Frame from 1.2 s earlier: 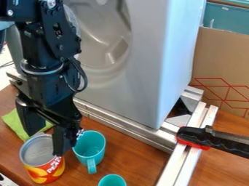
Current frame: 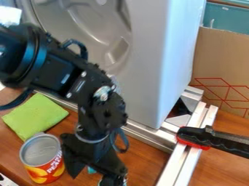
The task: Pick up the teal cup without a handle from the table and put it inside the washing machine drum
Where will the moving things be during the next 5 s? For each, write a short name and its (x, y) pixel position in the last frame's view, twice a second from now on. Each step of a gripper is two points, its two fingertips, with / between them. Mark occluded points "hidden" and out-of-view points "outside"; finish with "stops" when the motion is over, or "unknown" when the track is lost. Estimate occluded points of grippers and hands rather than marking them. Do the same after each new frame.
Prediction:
teal cup without handle: (112, 185) (112, 185) (112, 185) (112, 185) hidden hidden (88, 148) (54, 95) (50, 65) (61, 52) (75, 49)
black robot gripper: (74, 178)/(107, 185) (81, 179)/(111, 185) (83, 179)/(112, 185) (86, 185)/(112, 185) (94, 185)/(106, 185) (93, 178)/(98, 179) (72, 145)/(77, 147) (35, 93)/(41, 95) (33, 63)/(39, 64) (47, 50)/(53, 50) (62, 47)/(68, 46)

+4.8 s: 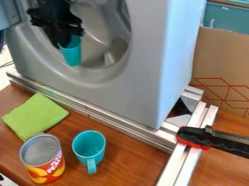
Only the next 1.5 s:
teal cup without handle: (71, 50) (81, 48) (91, 46) (91, 48)
black robot gripper: (58, 48)/(64, 47) (69, 47)/(75, 45) (80, 46)/(86, 45) (80, 49)/(86, 46)

